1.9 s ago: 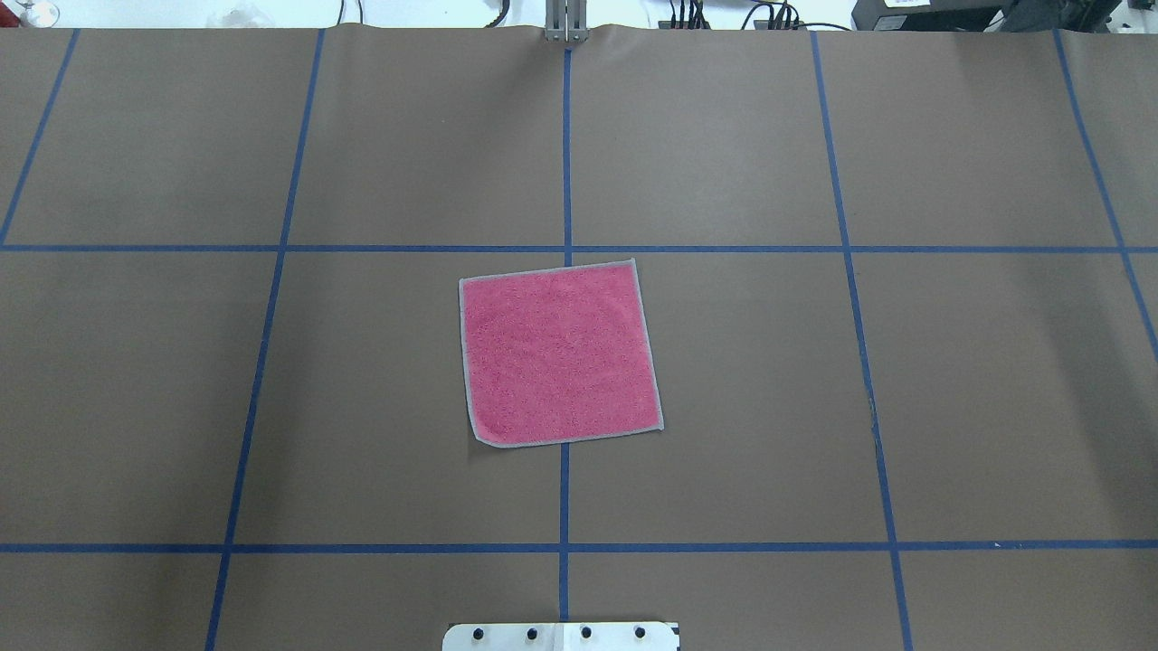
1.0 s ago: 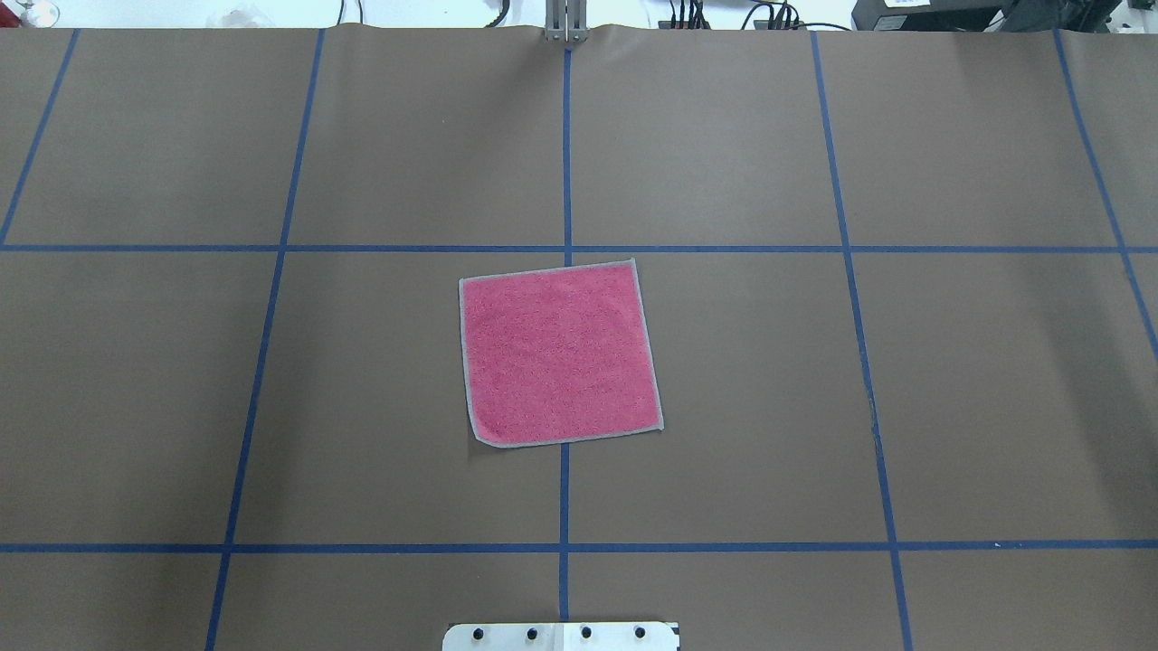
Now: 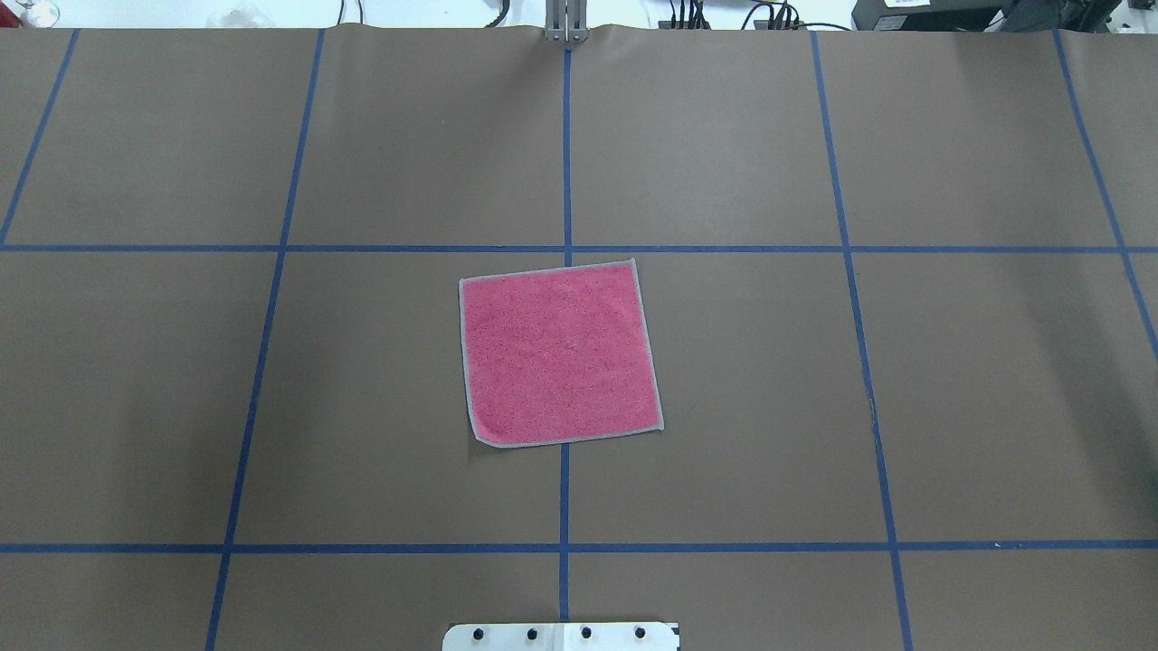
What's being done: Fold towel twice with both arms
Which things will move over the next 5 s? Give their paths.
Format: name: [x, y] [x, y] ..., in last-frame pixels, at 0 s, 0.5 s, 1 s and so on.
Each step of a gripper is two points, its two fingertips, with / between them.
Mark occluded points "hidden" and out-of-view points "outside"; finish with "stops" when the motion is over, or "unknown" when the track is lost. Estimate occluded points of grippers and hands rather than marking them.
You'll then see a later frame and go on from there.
robot's left gripper: outside outside outside/[39, 199] [140, 261]/[194, 252] [271, 336]/[327, 314] [367, 399]/[421, 366] [443, 428]/[492, 383] [460, 435]/[502, 397] [474, 445]/[502, 420] [476, 445]/[497, 427] [475, 445]/[494, 429]
robot's right gripper: outside outside [1142, 175]/outside [1010, 204]/[1070, 223] [893, 247]/[947, 281] [812, 295]/[862, 336] [772, 323]/[817, 367] [757, 326]/[802, 370] [749, 326]/[795, 371] stops

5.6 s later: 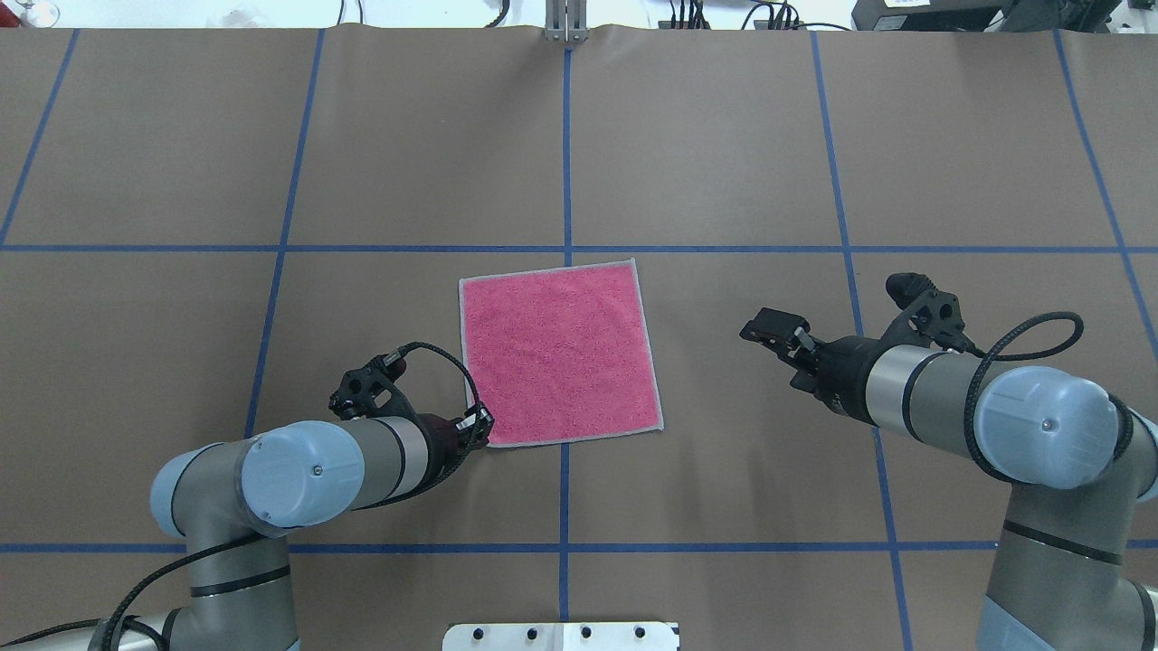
robot's right gripper: [745, 333]/[791, 377] [705, 357]/[737, 394] [647, 386]/[677, 422] [641, 404]/[670, 438] [645, 407]/[670, 435] [649, 406]/[672, 431] [648, 406]/[672, 432] [645, 406]/[669, 432] [646, 407]/[668, 431] [646, 408]/[662, 425] [652, 413]/[652, 413]

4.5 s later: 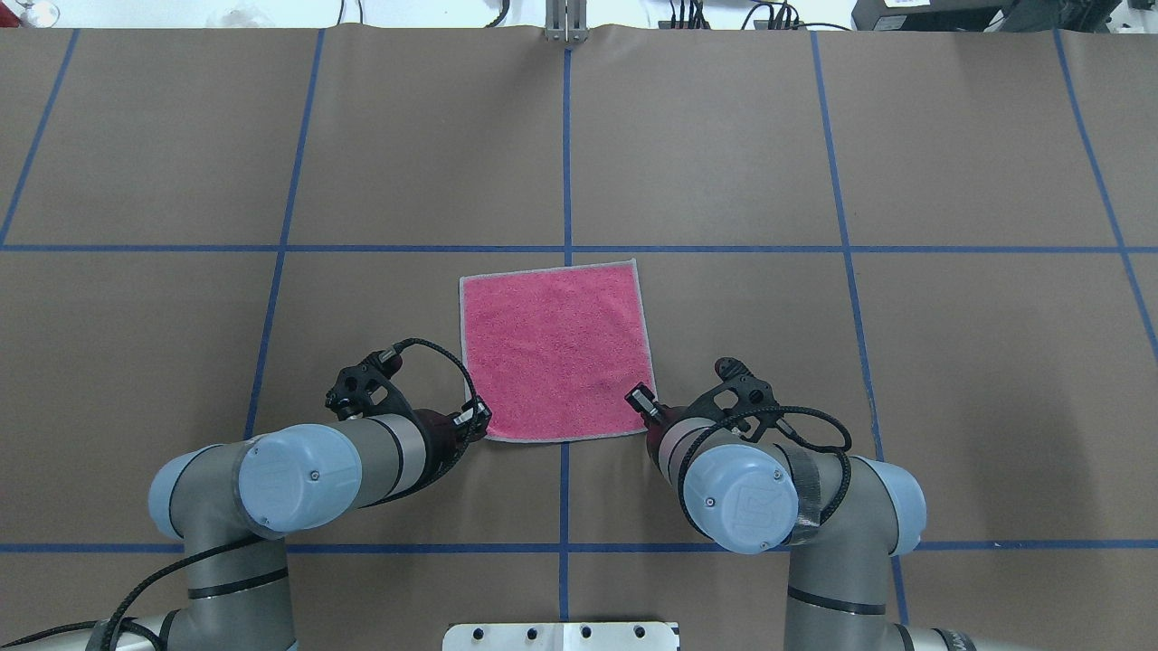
pink and grey towel: [557, 353] [557, 355] [556, 357] [557, 367] [568, 390] [568, 386] [568, 374] [568, 368] stops
robot's left gripper: [480, 429]/[480, 429] [481, 429]/[481, 428] [486, 428]/[486, 428] [497, 428]/[497, 428] [495, 432]/[495, 432] [488, 417]/[489, 417] [493, 388]/[493, 388] [487, 373]/[487, 373] [478, 359]/[478, 359] [489, 344]/[489, 344] [488, 337]/[488, 336]
robot's right gripper: [646, 407]/[663, 426] [652, 413]/[652, 413] [650, 405]/[650, 405] [643, 418]/[643, 418] [646, 433]/[647, 433] [658, 426]/[658, 426] [655, 389]/[655, 389] [660, 363]/[660, 364] [653, 358]/[653, 358] [653, 350]/[653, 351] [657, 343]/[658, 343]

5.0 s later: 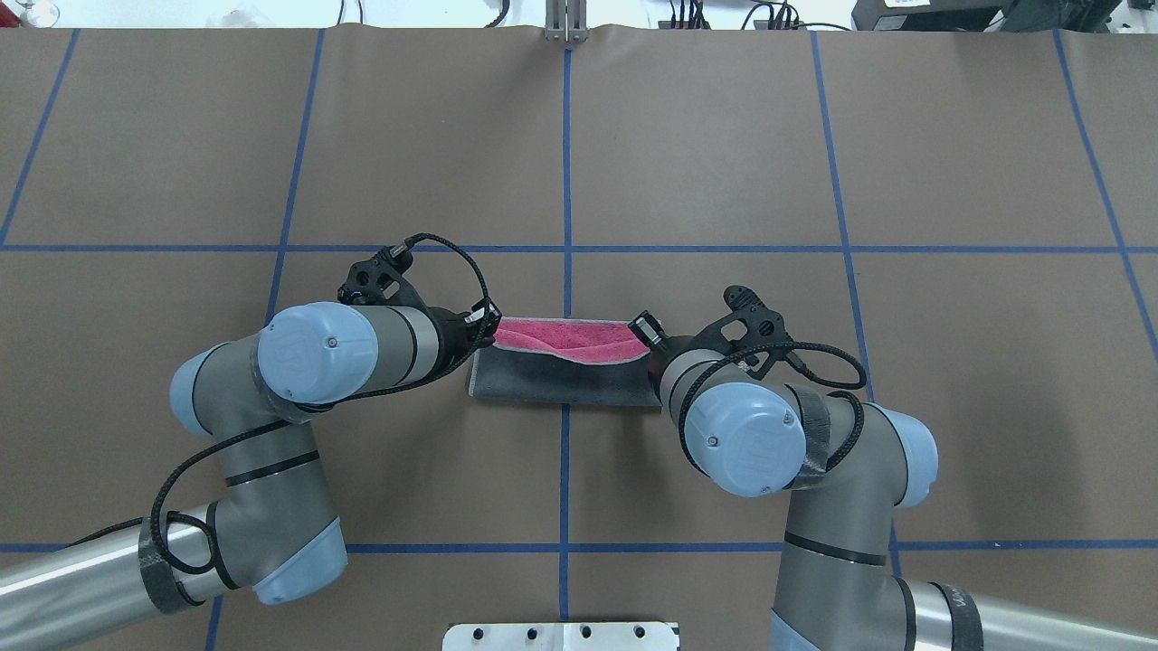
robot's left gripper: [488, 337]/[488, 337] [476, 333]/[492, 322] [452, 333]/[506, 301] [450, 339]/[506, 308] [449, 378]/[501, 347] [461, 399]/[508, 370] [469, 398]/[507, 374] [474, 395]/[502, 377] [477, 392]/[498, 379] [476, 388]/[491, 379] [478, 379]/[478, 379]
robot's right gripper: [658, 342]/[658, 343] [641, 319]/[656, 334] [634, 276]/[686, 321] [690, 236]/[754, 266] [783, 196]/[857, 203] [857, 180]/[931, 171] [865, 180]/[938, 170] [869, 184]/[943, 173] [870, 184]/[943, 174] [870, 185]/[943, 174] [895, 179]/[969, 166]

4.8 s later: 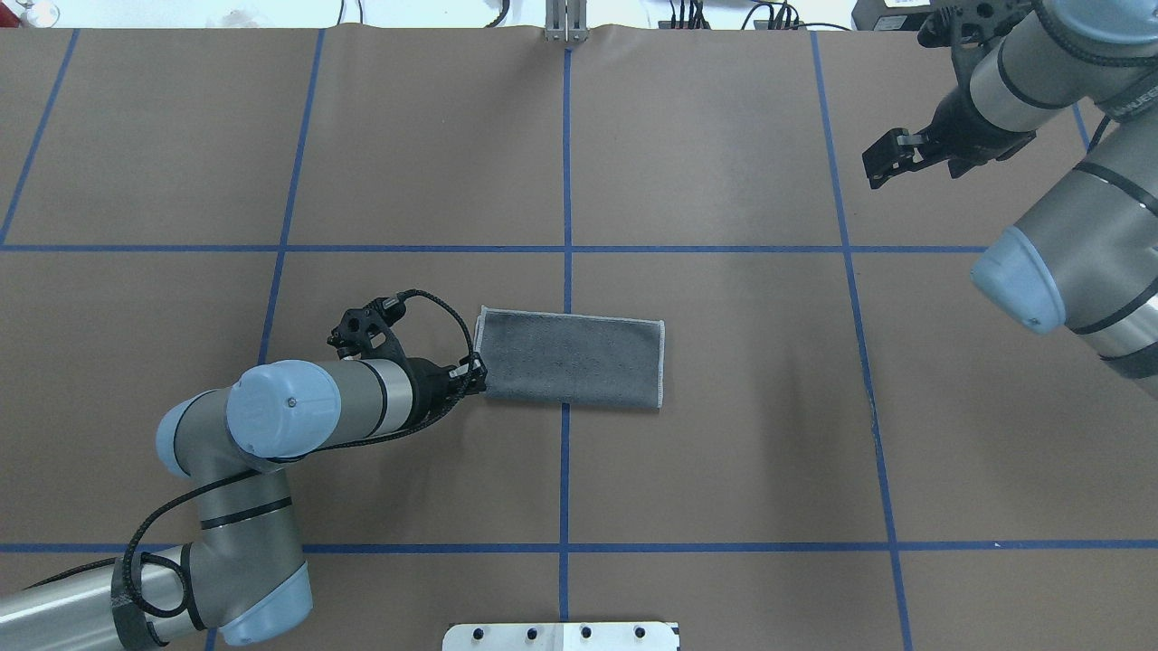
pink and grey towel: [568, 358] [563, 358] [547, 353] [504, 352] [485, 356] [500, 358] [518, 353] [534, 350] stops
robot's left gripper: [479, 384]/[482, 382] [473, 371]/[474, 371] [461, 353]/[462, 353] [411, 345]/[411, 345] [405, 351]/[406, 351] [458, 349]/[458, 349] [519, 342]/[520, 342] [563, 346]/[564, 346] [566, 351]/[589, 347] [547, 342]/[612, 333] [406, 286]/[479, 291]
robot's right gripper: [874, 183]/[948, 172] [954, 173]/[1028, 157] [1139, 177]/outside outside outside outside outside outside outside outside outside

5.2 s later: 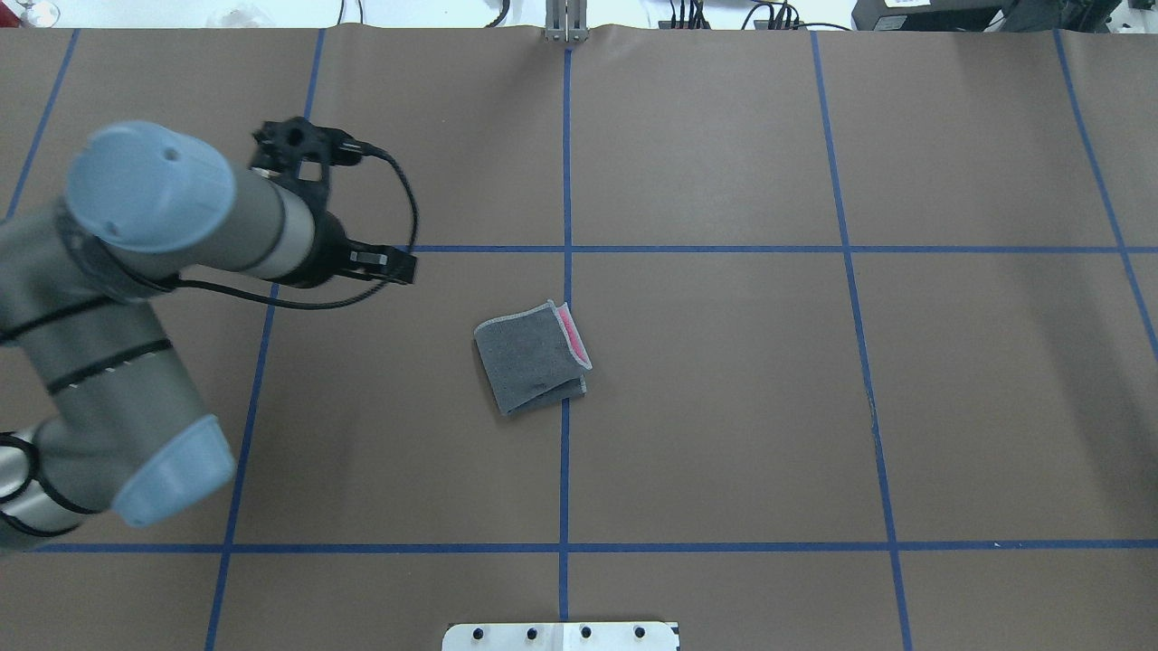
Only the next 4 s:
robot's left gripper: [329, 264]/[403, 275] [52, 194]/[126, 224] outside outside outside outside outside stops

